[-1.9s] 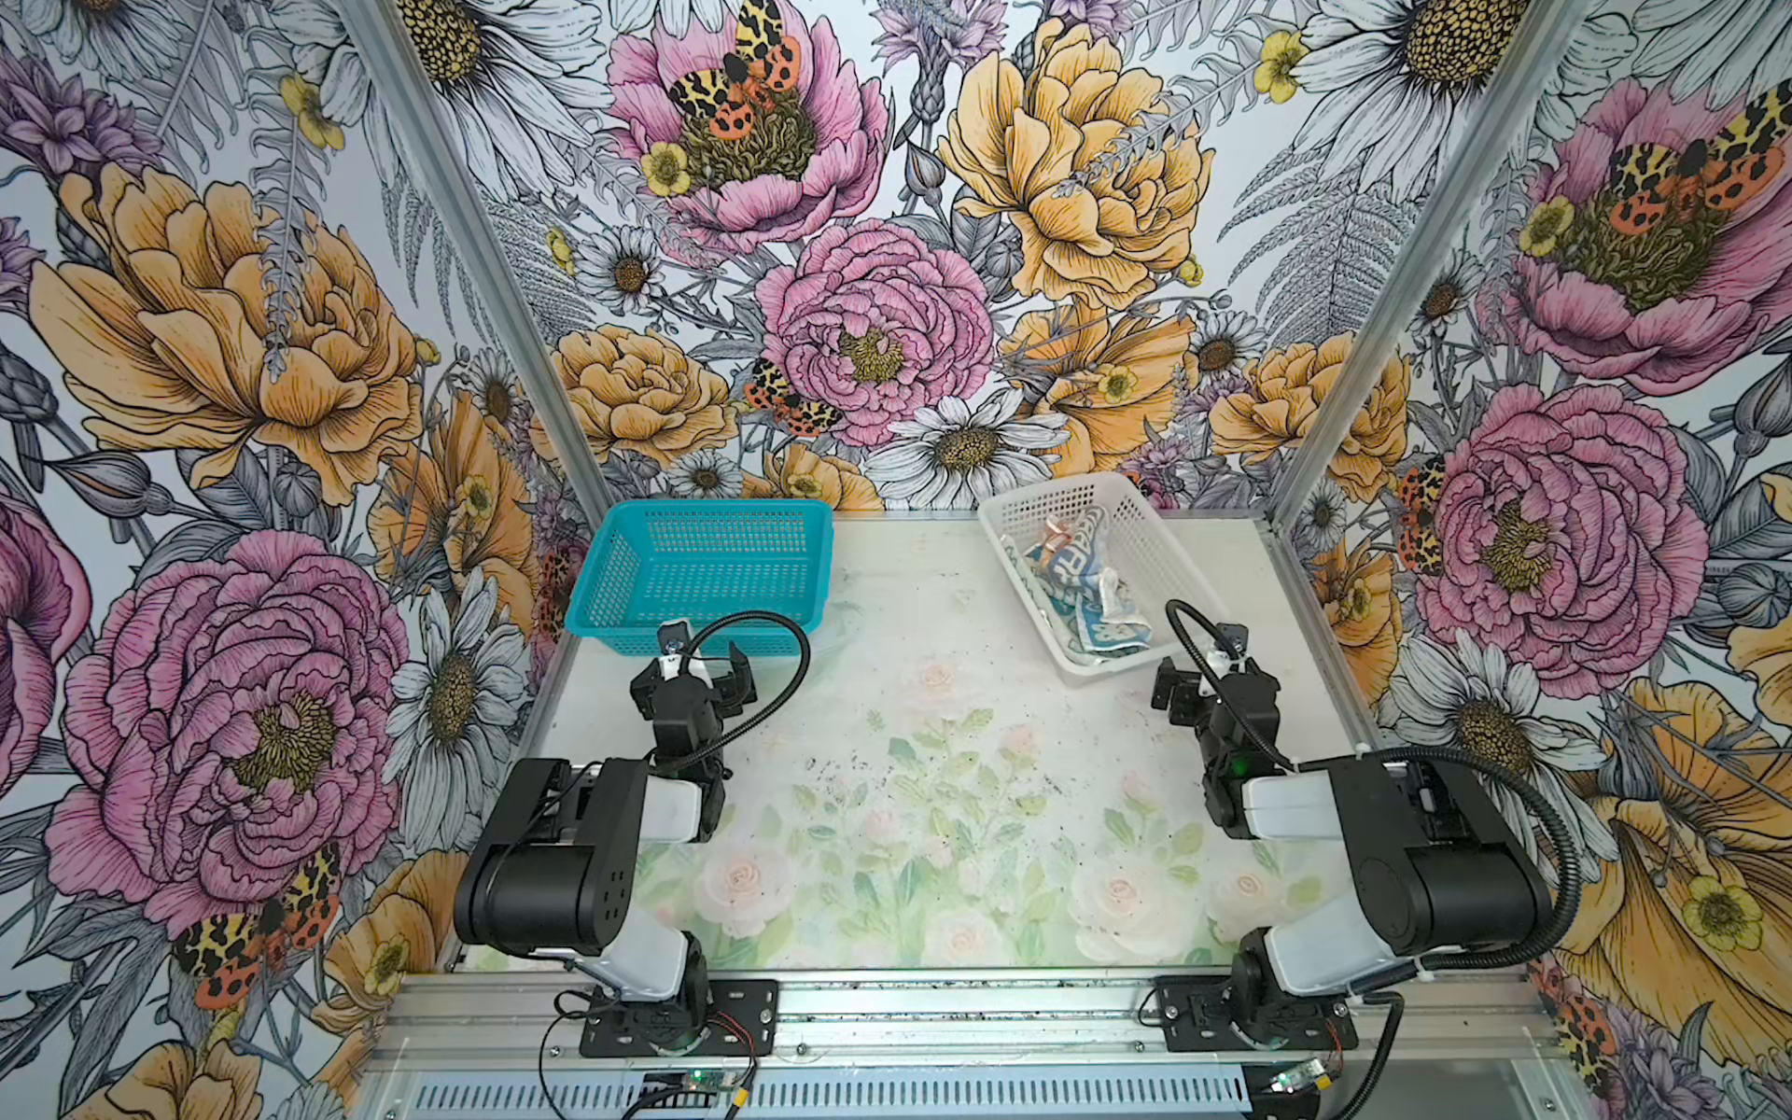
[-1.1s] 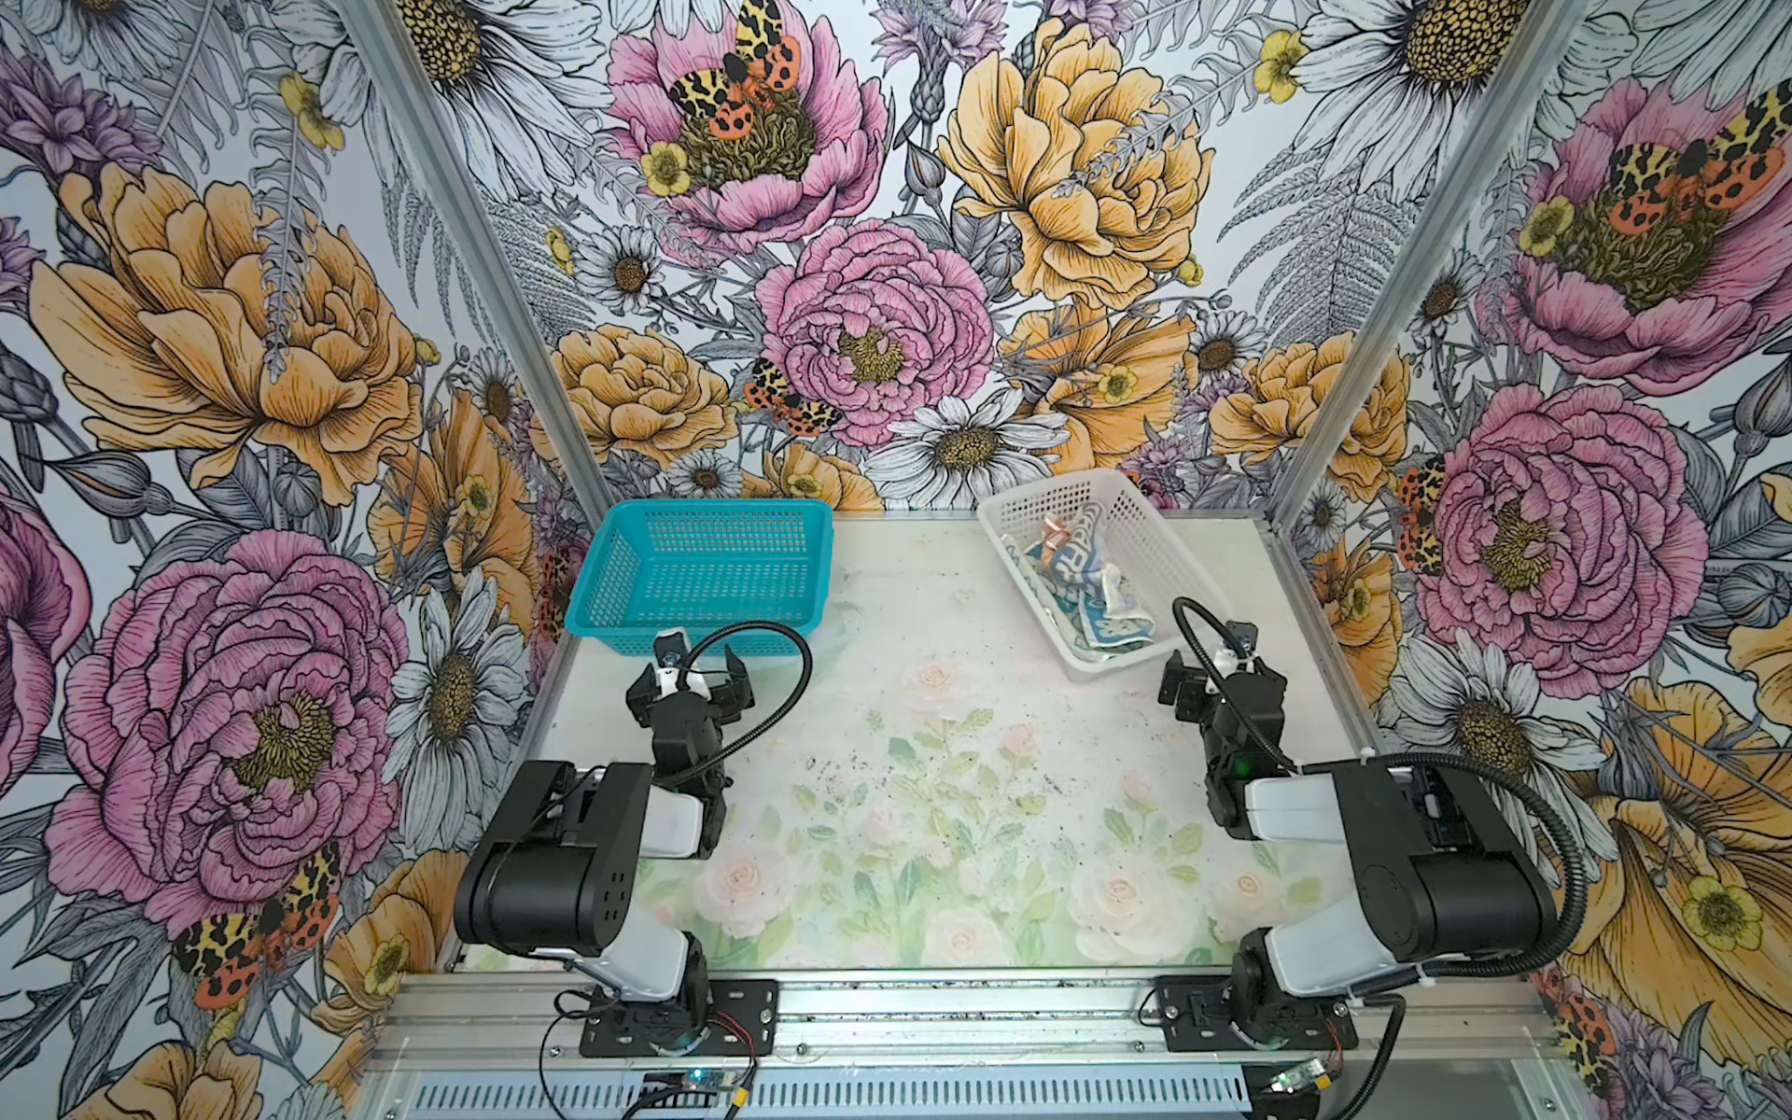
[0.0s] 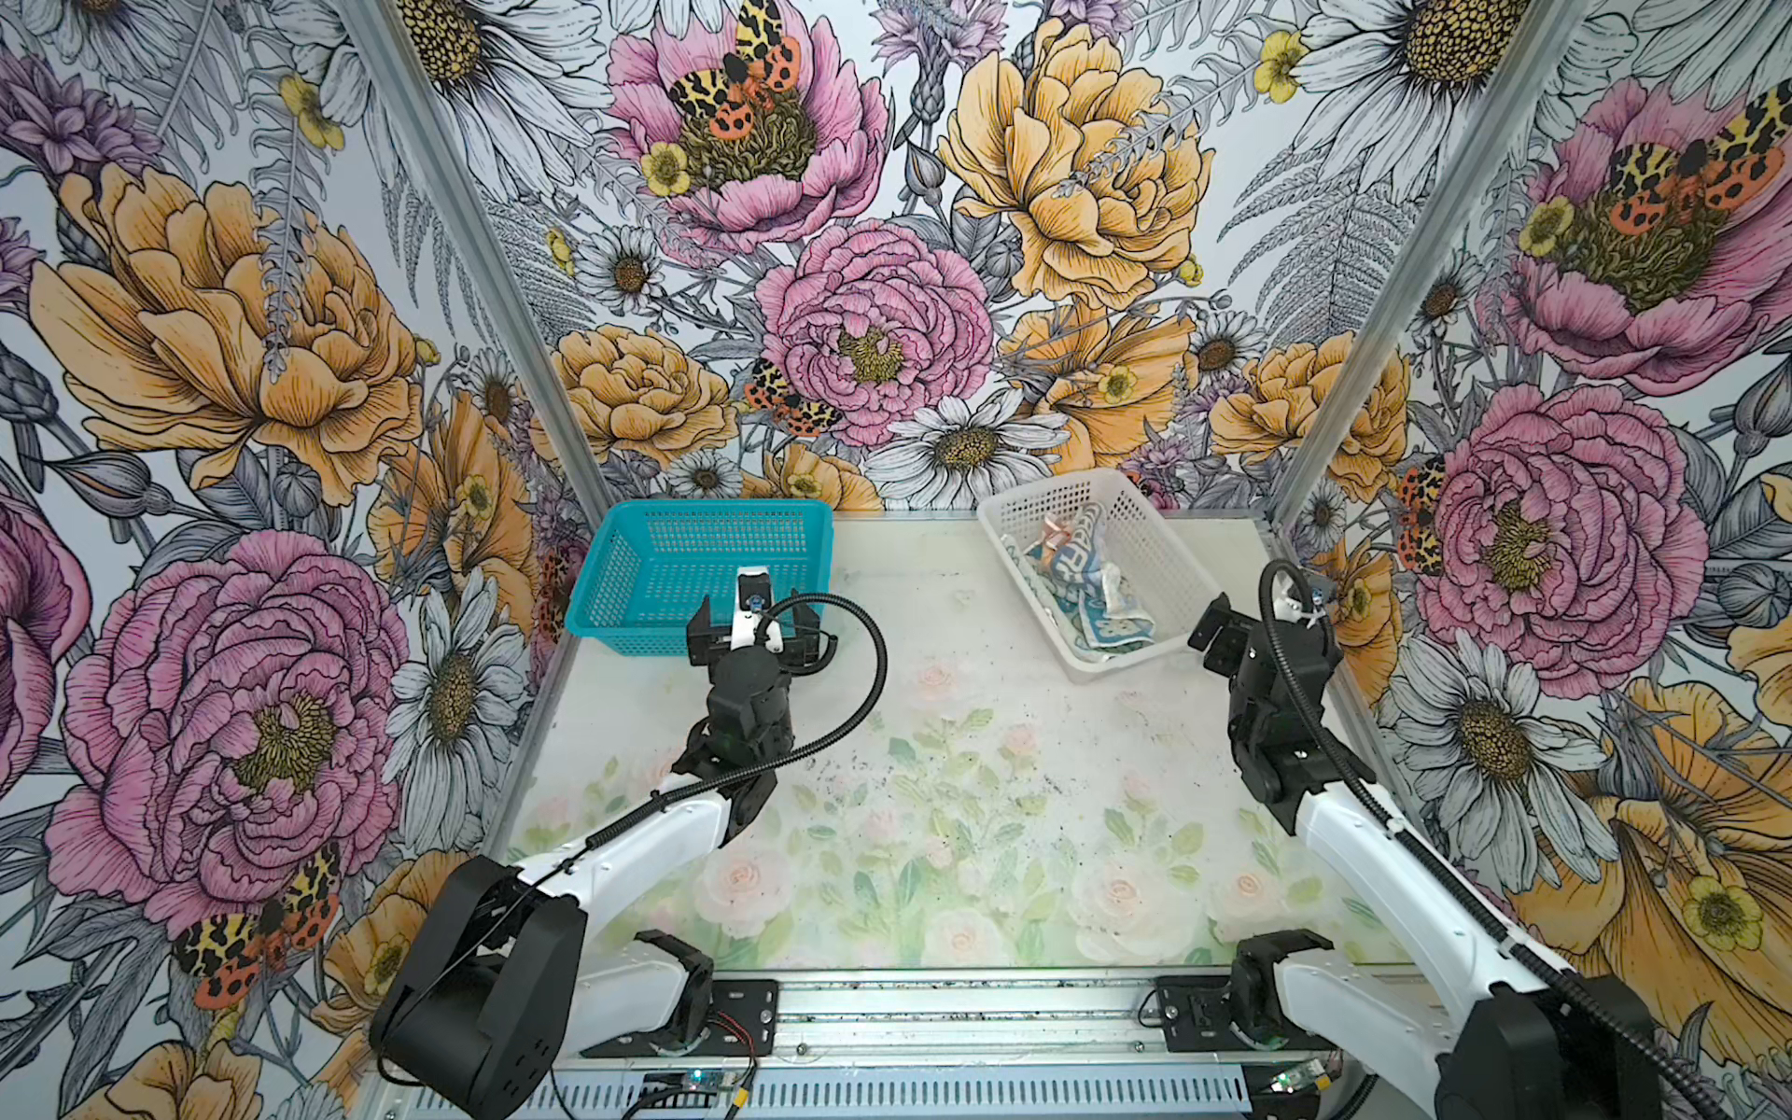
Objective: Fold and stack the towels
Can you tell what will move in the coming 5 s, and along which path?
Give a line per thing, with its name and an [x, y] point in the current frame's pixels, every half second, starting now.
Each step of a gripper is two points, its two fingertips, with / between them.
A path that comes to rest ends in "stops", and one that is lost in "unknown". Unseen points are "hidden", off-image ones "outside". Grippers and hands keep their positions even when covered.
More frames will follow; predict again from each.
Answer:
RABBIT print striped towel: [1070, 568] [1070, 568] [1072, 570] [1060, 576] [979, 607] [901, 656] [917, 675] stops
white plastic basket: [1098, 571] [1094, 573] [1092, 573] [1098, 571] [1104, 571] [1102, 570] [1114, 563] [1131, 554] stops
blue and cream patterned towel: [1092, 599] [1092, 599] [1094, 600] [1102, 604] [1106, 605] [1100, 602] hidden hidden [1126, 582] stops
left gripper: [703, 596]/[804, 594] [915, 582]/[973, 597] [1027, 574]/[1056, 606] [968, 565]/[994, 603] [887, 559]/[916, 591] [856, 587]/[881, 622] [874, 617]/[899, 654] [890, 636]/[913, 672] [882, 661]/[904, 697] [904, 680]/[927, 720] [904, 672]/[927, 708]
right gripper: [1218, 596]/[1313, 605] [1146, 574]/[1180, 600] [1104, 558]/[1100, 593] [1060, 529]/[1058, 553] [977, 516]/[979, 526] [964, 570]/[962, 586] [995, 588]/[986, 617] [1005, 602]/[994, 633] [958, 664]/[952, 697] [994, 680]/[991, 714] [966, 616]/[960, 647]

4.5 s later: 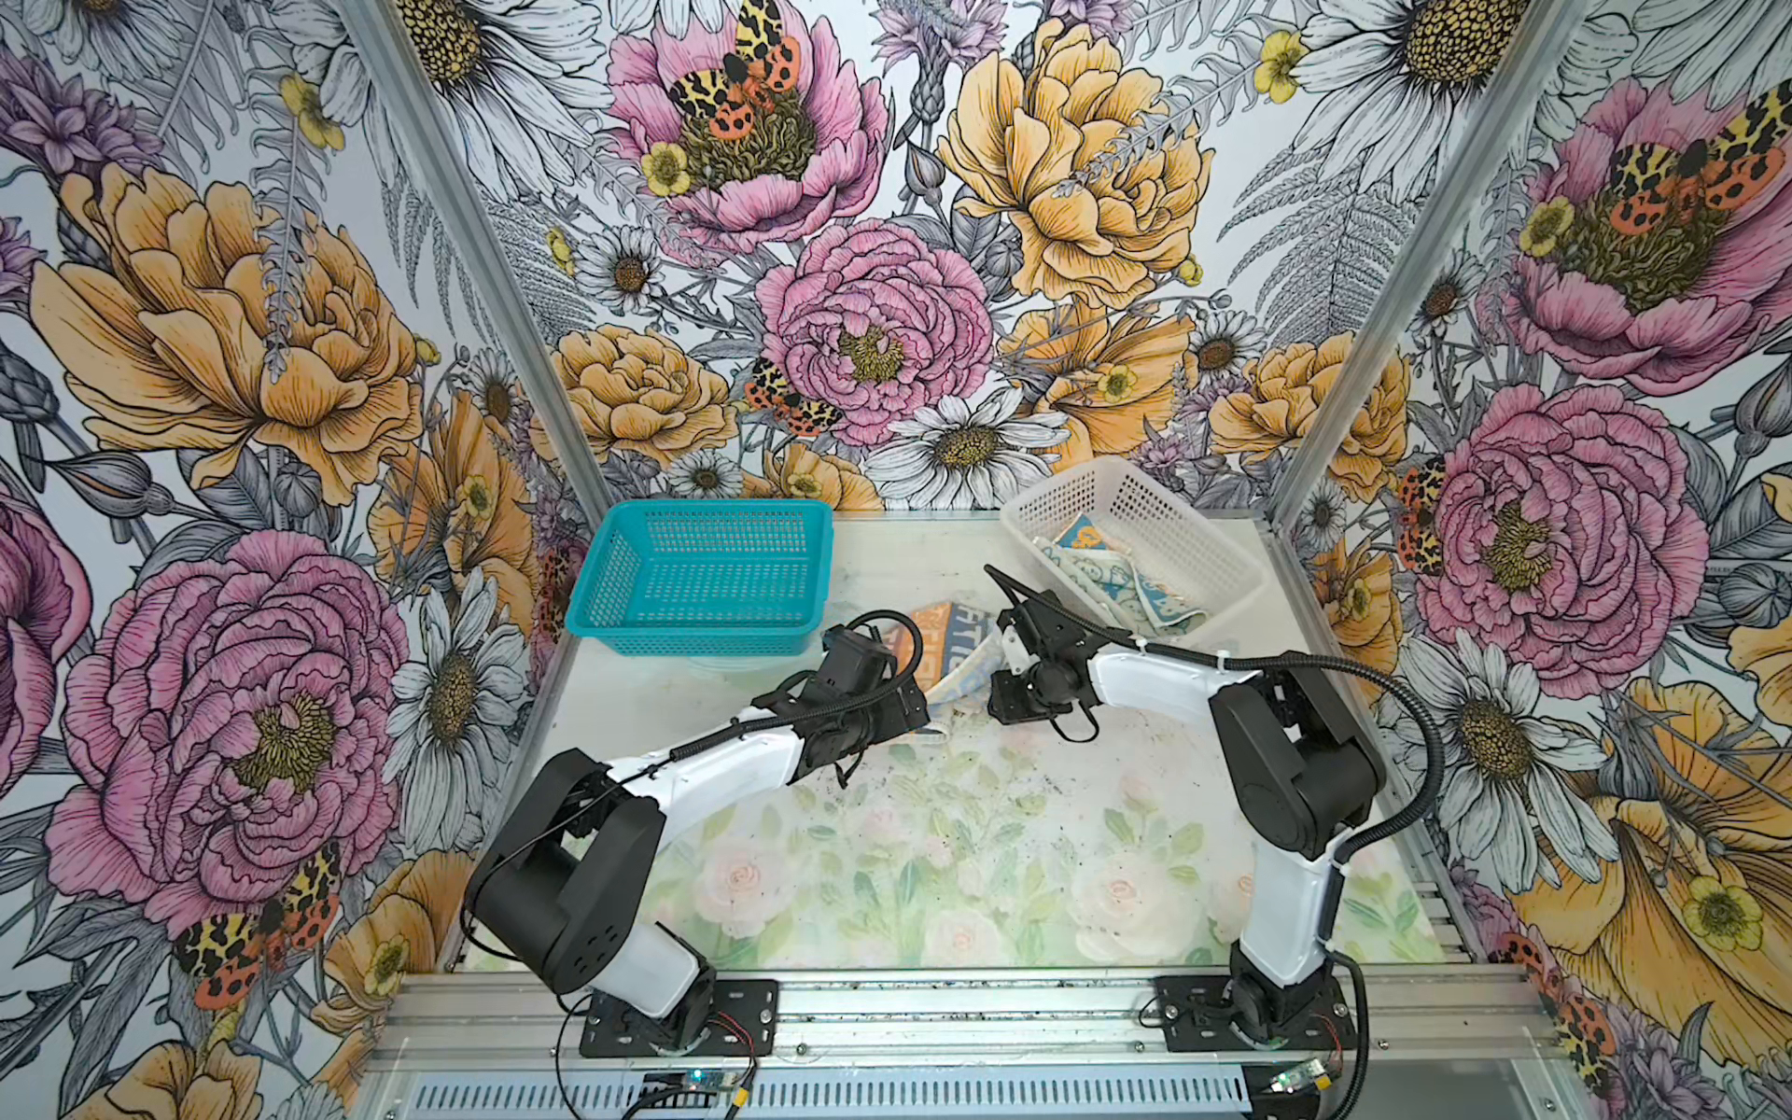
left gripper: [904, 680]/[927, 720] [904, 672]/[927, 708] [899, 661]/[921, 697] [899, 644]/[918, 678] [854, 638]/[879, 675] [804, 647]/[832, 678] [847, 669]/[868, 704] [890, 691]/[904, 731] [902, 718]/[912, 759] [900, 741]/[907, 767] [876, 643]/[882, 655]
right gripper: [994, 680]/[991, 714] [966, 616]/[960, 647] [988, 664]/[986, 694] [1000, 700]/[994, 731] [944, 669]/[944, 700] [874, 714]/[885, 748] [914, 708]/[922, 738] [955, 702]/[959, 729] [977, 700]/[979, 720] [980, 703]/[983, 717] [982, 650]/[984, 661]

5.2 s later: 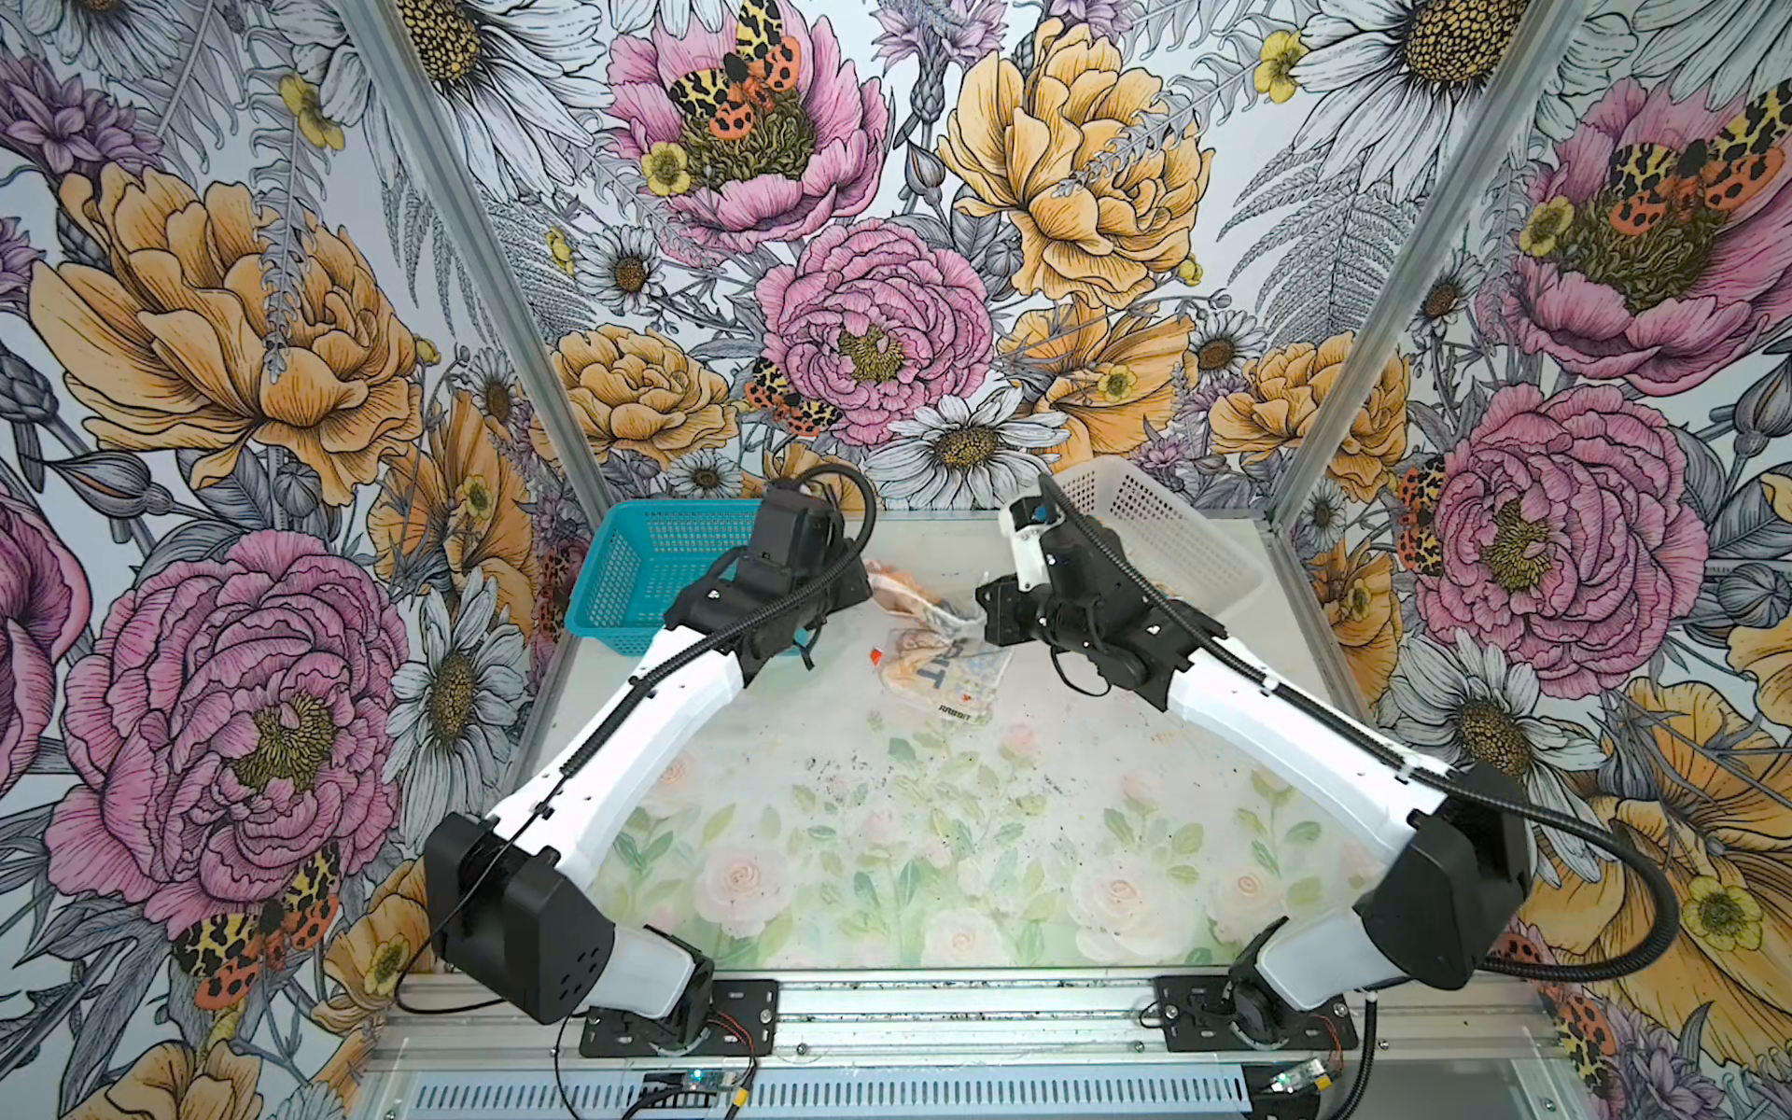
RABBIT print striped towel: [935, 644] [932, 668] [930, 693] [927, 717] [927, 743] [927, 762] [927, 762] [927, 762] [927, 762] [932, 744] [938, 726]
left gripper: [860, 574]/[865, 582] [861, 576]/[867, 584] [863, 578]/[869, 586] [865, 580]/[871, 588] [854, 689]/[859, 698] [846, 773]/[852, 781] [848, 784]/[854, 792] [850, 784]/[855, 792] [851, 784]/[857, 792] [863, 767]/[869, 776] [875, 750]/[881, 759]
right gripper: [983, 613]/[986, 624] [993, 601]/[996, 611] [1003, 589]/[1006, 598] [1014, 577]/[1016, 585] [999, 685]/[1002, 693] [988, 765]/[991, 773] [986, 767]/[988, 776] [987, 770]/[990, 778] [988, 773]/[991, 781] [999, 761]/[1001, 769] [1009, 749]/[1012, 757]

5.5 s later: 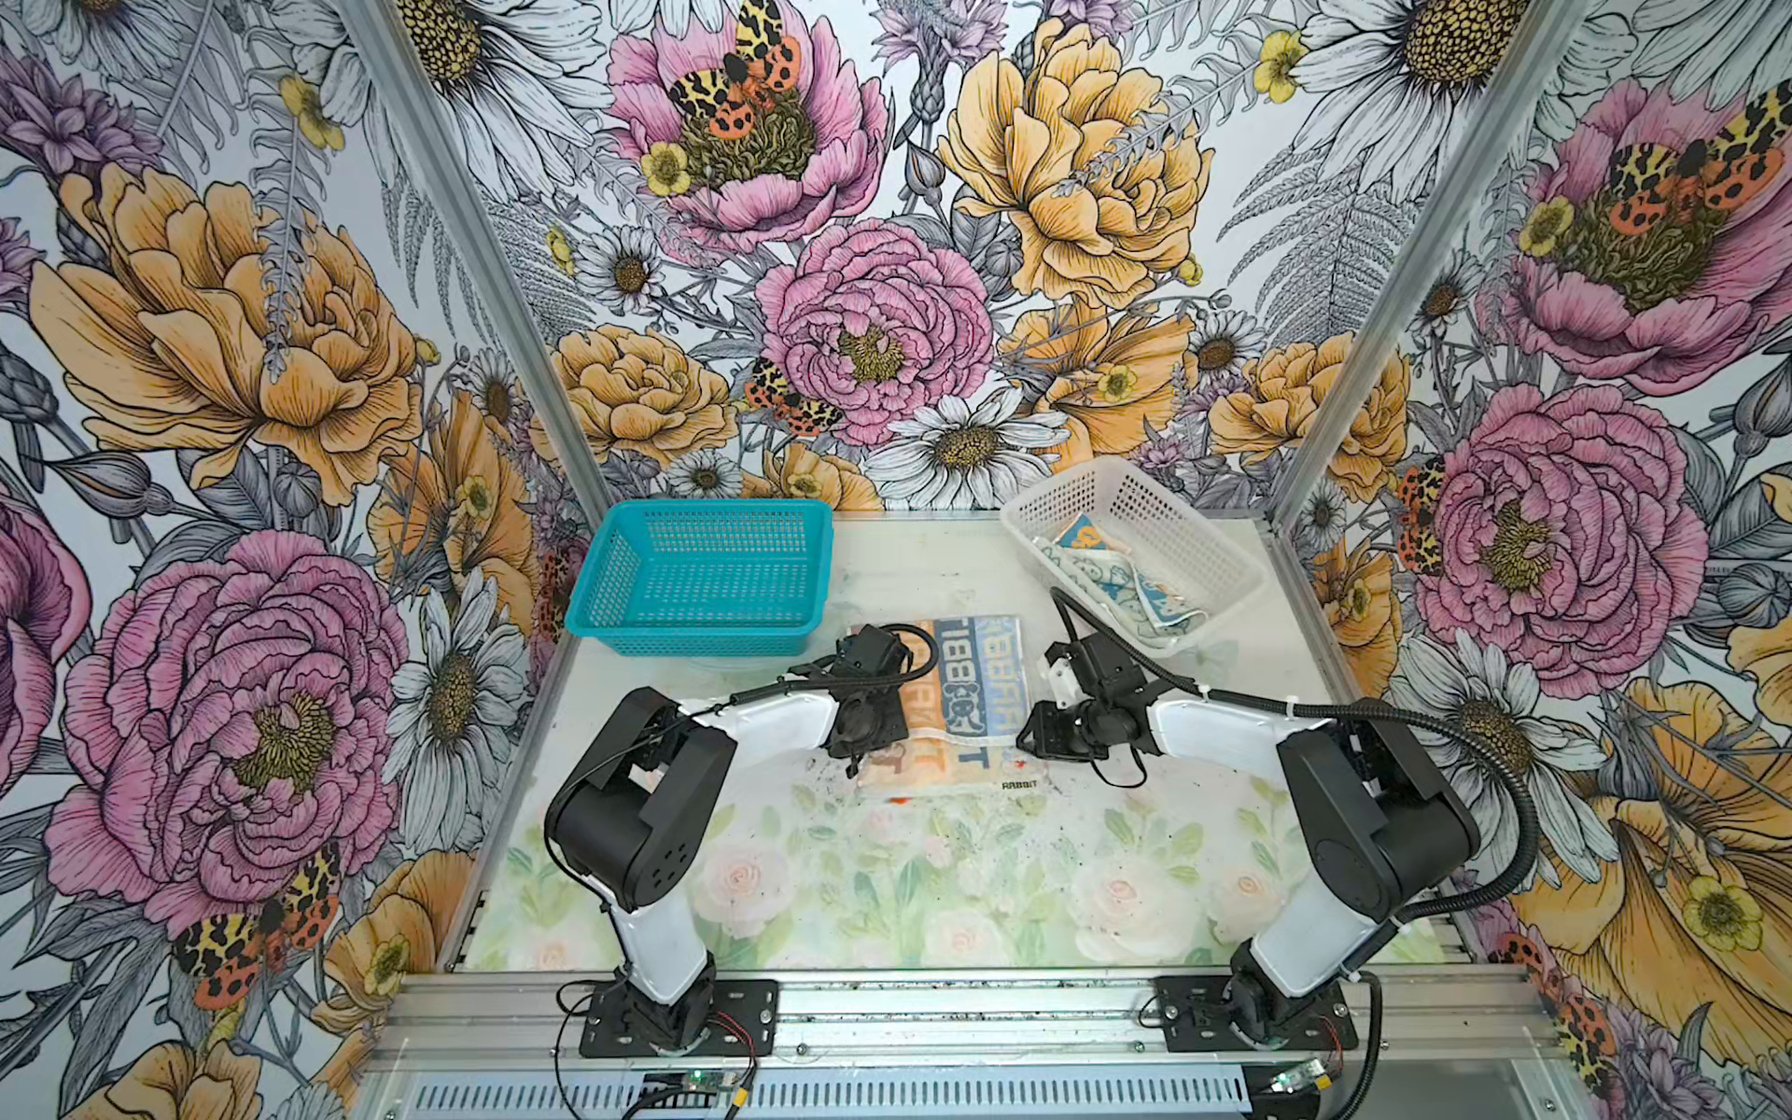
RABBIT print striped towel: [944, 708] [944, 708] [944, 708] [942, 716] [938, 720] [938, 721] [939, 724] [944, 728] [946, 728] [958, 750] [958, 750]
left gripper: [888, 734]/[893, 742] [888, 728]/[893, 736] [882, 720]/[888, 728] [876, 767]/[881, 776] [873, 797]/[879, 805] [874, 794]/[880, 805] [883, 764]/[892, 783] [885, 661]/[907, 697] [918, 697]/[938, 736] [913, 689]/[932, 728] [914, 677]/[929, 717]
right gripper: [1019, 736]/[1022, 745] [1014, 731]/[1016, 739] [1022, 714]/[1025, 722] [1027, 734]/[1030, 743] [1025, 777]/[1028, 785] [1028, 767]/[1029, 777] [1017, 739]/[1014, 758] [986, 653]/[972, 686] [991, 683]/[977, 714] [1011, 675]/[997, 706] [1013, 668]/[1005, 692]

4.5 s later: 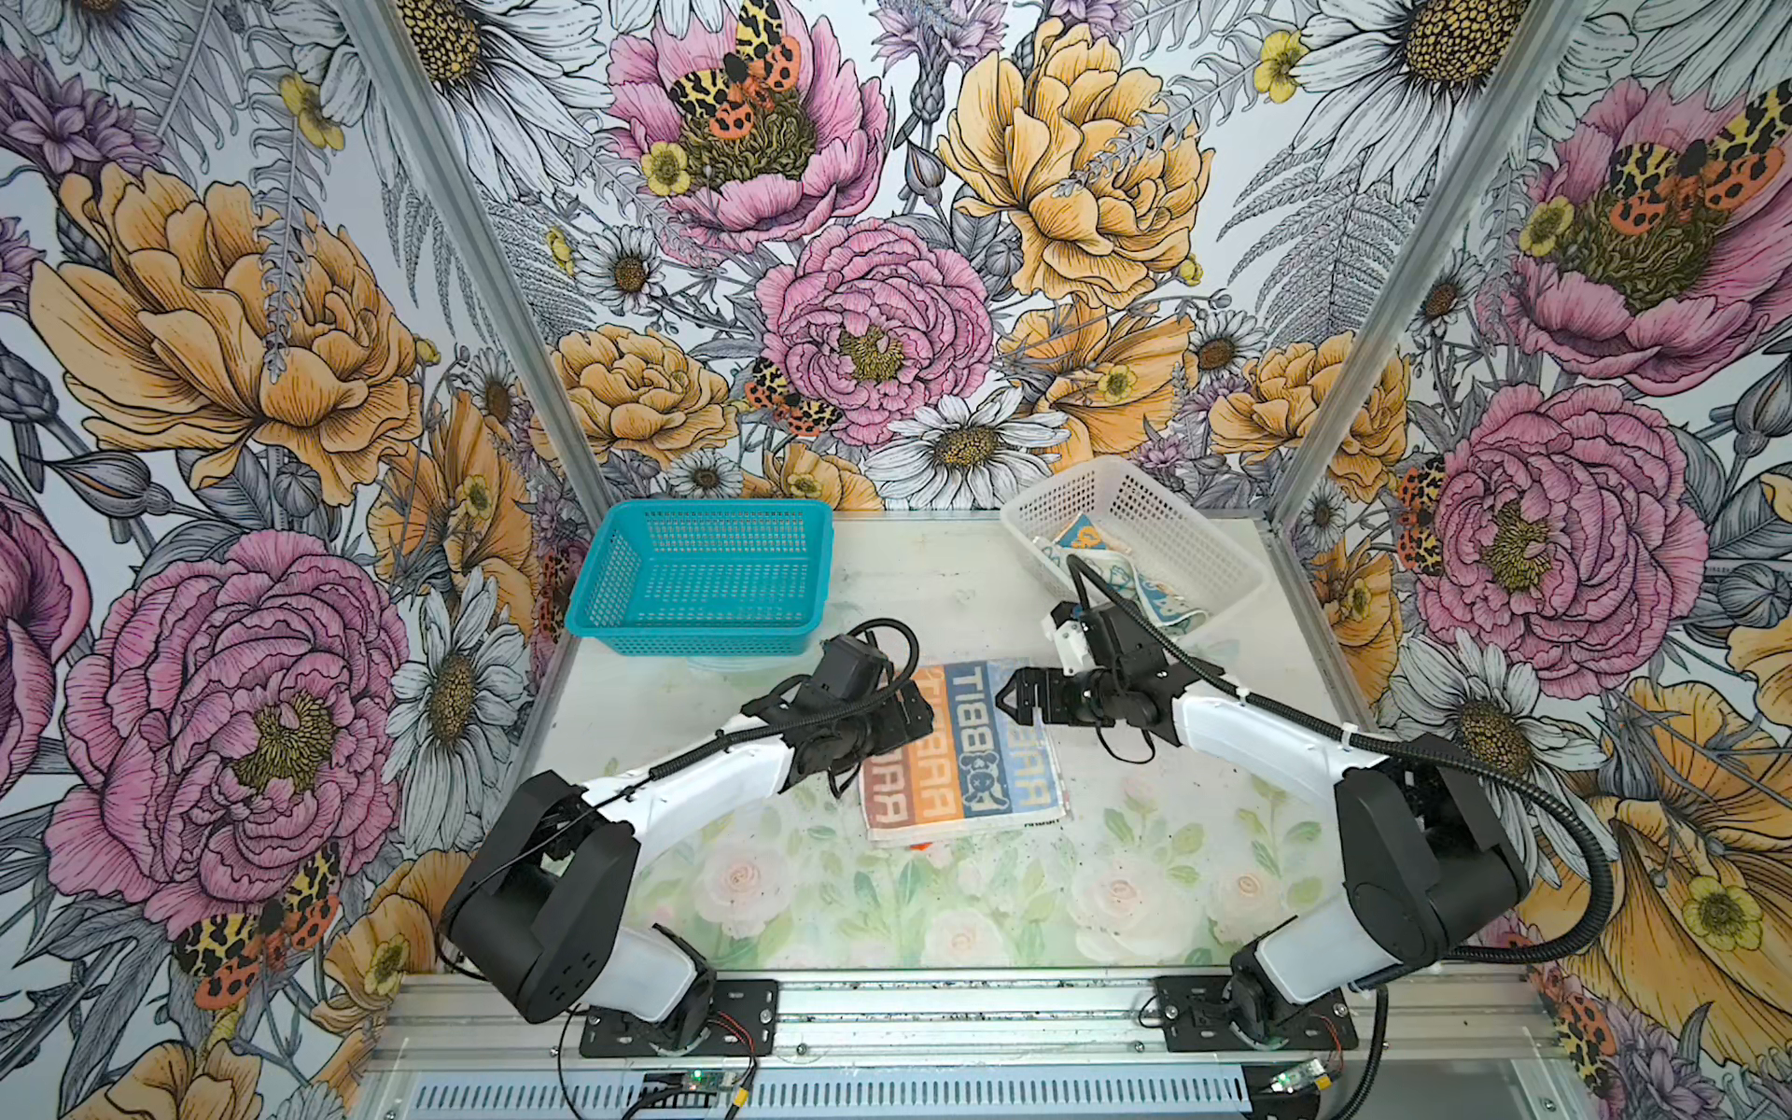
left gripper: [913, 689]/[932, 728] [914, 677]/[929, 717] [915, 665]/[926, 706] [911, 663]/[918, 699] [899, 676]/[902, 697] [885, 685]/[888, 694] [884, 682]/[887, 691] [881, 676]/[884, 685] [880, 679]/[883, 688] [881, 752]/[884, 760] [875, 745]/[878, 753]
right gripper: [1011, 675]/[997, 706] [1013, 668]/[1005, 692] [1015, 662]/[1014, 678] [1016, 659]/[1019, 670] [1016, 661]/[1019, 672] [1016, 661]/[1019, 672] [1016, 661]/[1019, 671] [1019, 658]/[1021, 666] [1030, 664]/[1033, 672] [1037, 730]/[1040, 739] [1029, 728]/[1032, 736]

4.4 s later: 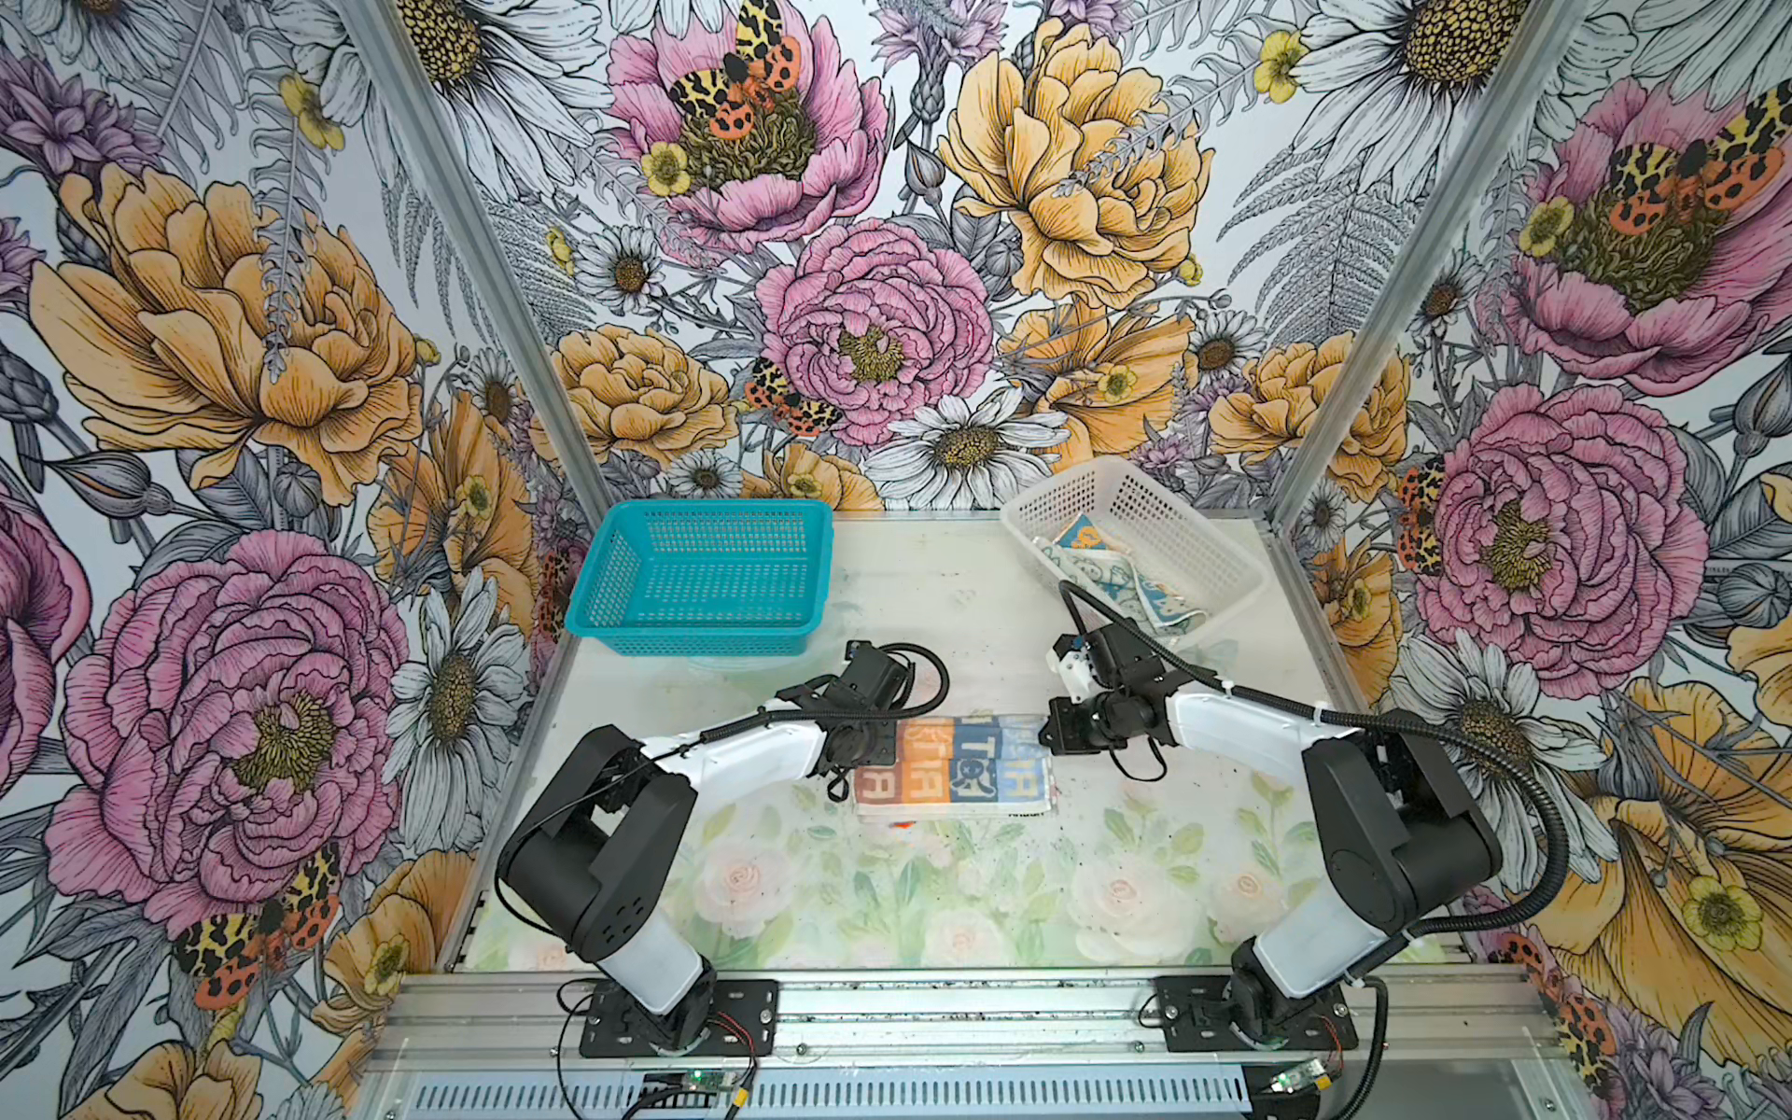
left gripper: [882, 753]/[885, 762] [876, 746]/[879, 755] [870, 739]/[873, 748] [870, 721]/[873, 729] [883, 741]/[887, 754] [902, 720]/[909, 749] [916, 734]/[930, 773] [879, 694]/[899, 734] [899, 729]/[909, 773] [889, 754]/[894, 786] [871, 779]/[876, 790]
right gripper: [1039, 731]/[1042, 739] [1031, 728]/[1033, 737] [1022, 726]/[1025, 735] [1023, 707]/[1026, 716] [1027, 710]/[1028, 721] [1020, 696]/[1011, 722] [997, 717]/[984, 747] [1011, 703]/[994, 734] [1031, 728]/[1019, 756] [1042, 746]/[1037, 762] [1041, 751]/[1042, 762]

